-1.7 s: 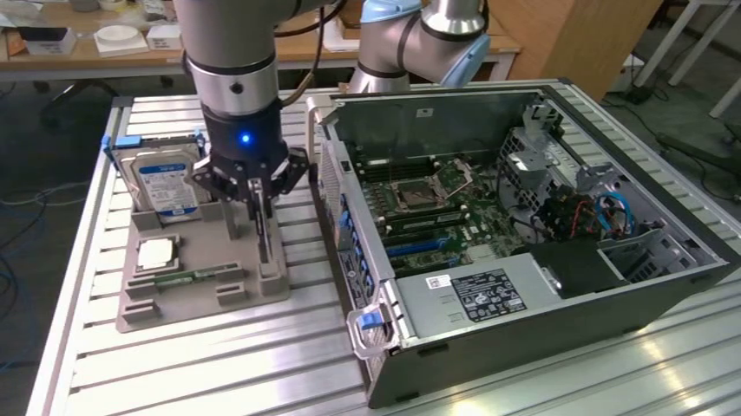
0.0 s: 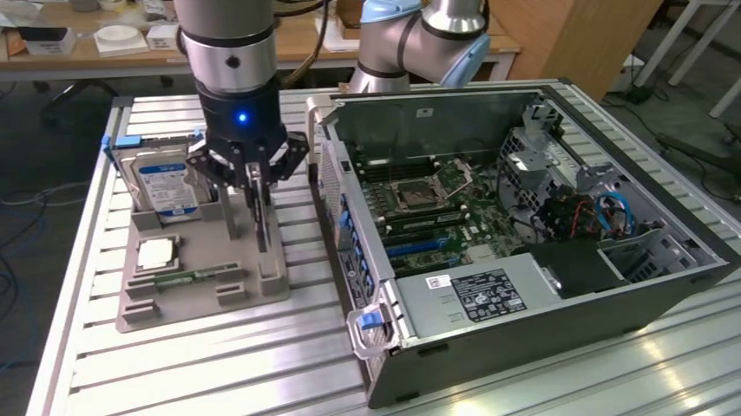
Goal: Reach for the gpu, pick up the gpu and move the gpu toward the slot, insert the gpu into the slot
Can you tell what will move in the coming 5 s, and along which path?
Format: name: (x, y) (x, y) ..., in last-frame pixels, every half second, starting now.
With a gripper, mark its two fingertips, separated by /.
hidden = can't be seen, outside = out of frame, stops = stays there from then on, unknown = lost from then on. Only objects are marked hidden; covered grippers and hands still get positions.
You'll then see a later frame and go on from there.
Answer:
graphics card: (258, 209) (257, 204) (256, 198) (256, 193) (255, 189) (255, 184) (255, 182) (255, 181) (255, 181) (254, 179) (253, 169)
gripper: (265, 203)/(253, 204) (265, 197)/(252, 199) (264, 193)/(251, 195) (264, 189)/(250, 190) (263, 185)/(250, 186) (262, 180)/(249, 181) (262, 178)/(248, 180) (262, 178)/(248, 180) (262, 178)/(248, 180) (262, 177)/(248, 178) (261, 167)/(247, 169)

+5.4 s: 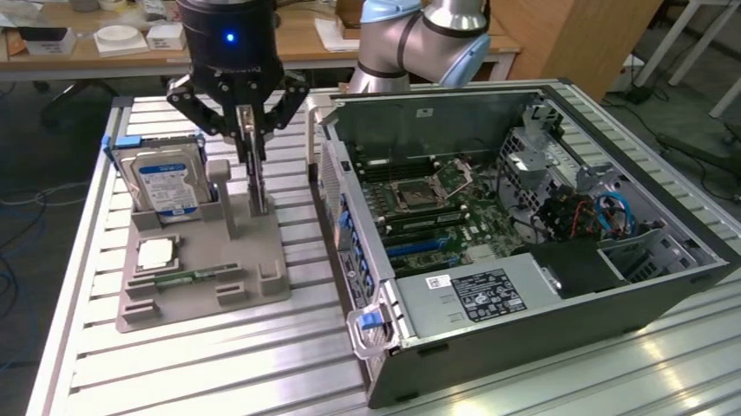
graphics card: (252, 159) (251, 148) (250, 139) (253, 134) (266, 131) (280, 128) (294, 126) (308, 124) (321, 122) (334, 121) (347, 119)
gripper: (260, 159)/(245, 160) (258, 148)/(244, 150) (257, 139)/(242, 140) (259, 134)/(243, 135) (271, 132)/(256, 133) (285, 129)/(270, 130) (299, 127)/(284, 128) (312, 125)/(297, 126) (324, 123)/(309, 124) (336, 121)/(321, 122) (348, 120)/(334, 120)

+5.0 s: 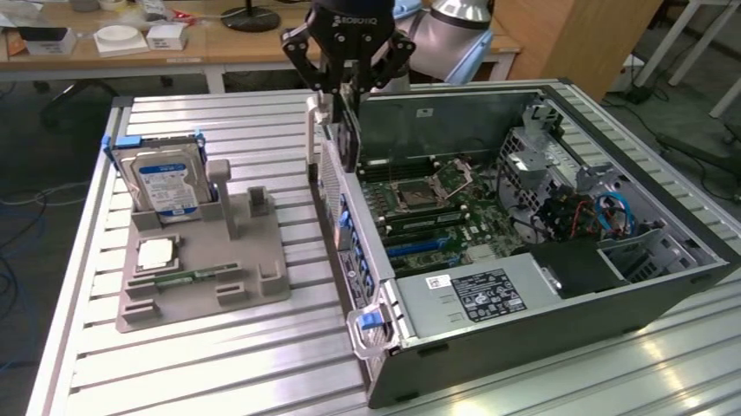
graphics card: (347, 119) (362, 118) (376, 116) (390, 115) (402, 113) (412, 112) (419, 112) (426, 111) (434, 110) (441, 109) (449, 108)
gripper: (348, 120)/(334, 120) (362, 118)/(348, 119) (377, 117)/(364, 118) (391, 116)/(378, 117) (404, 115)/(391, 116) (412, 115)/(400, 115) (420, 114)/(408, 115) (428, 113)/(416, 114) (438, 112)/(426, 113) (447, 111)/(435, 112) (454, 110)/(442, 111)

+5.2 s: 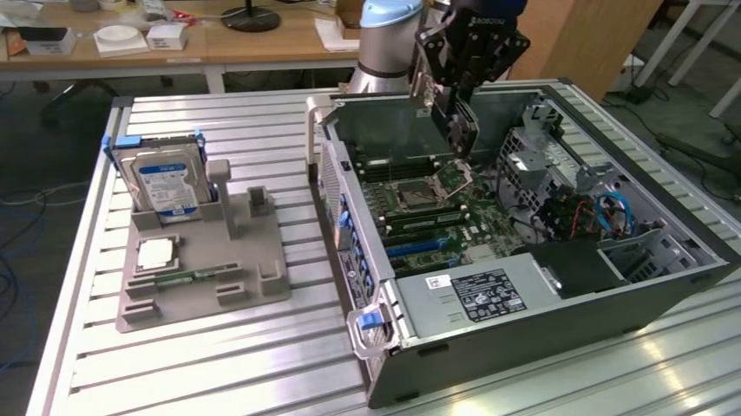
graphics card: (452, 107) (457, 107) (463, 106) stops
gripper: (456, 110)/(444, 111) (461, 110)/(450, 110) (469, 109)/(457, 110) (477, 108)/(466, 108) stops

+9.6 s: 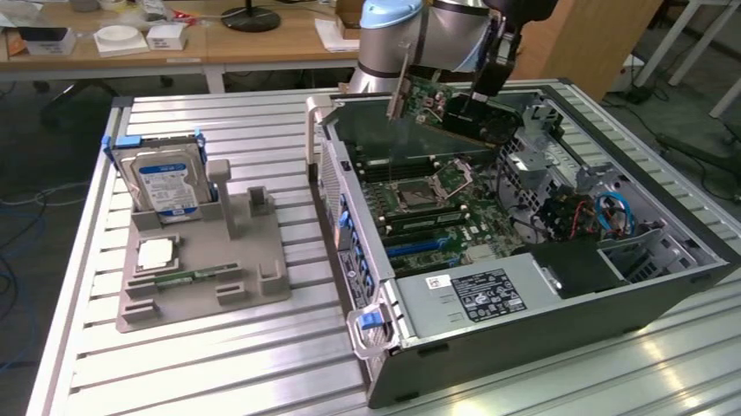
graphics card: (456, 110) (455, 111) (455, 112) (455, 114) (456, 115) (457, 116) (458, 118) (460, 120) (460, 124) (458, 127) (455, 129)
gripper: (471, 109)/(470, 115) (471, 109)/(471, 116) (470, 110)/(471, 117) (470, 110)/(472, 117) (469, 111)/(473, 118) (471, 112)/(475, 119) (475, 113)/(479, 120) (475, 115)/(480, 122) (475, 116)/(480, 124) stops

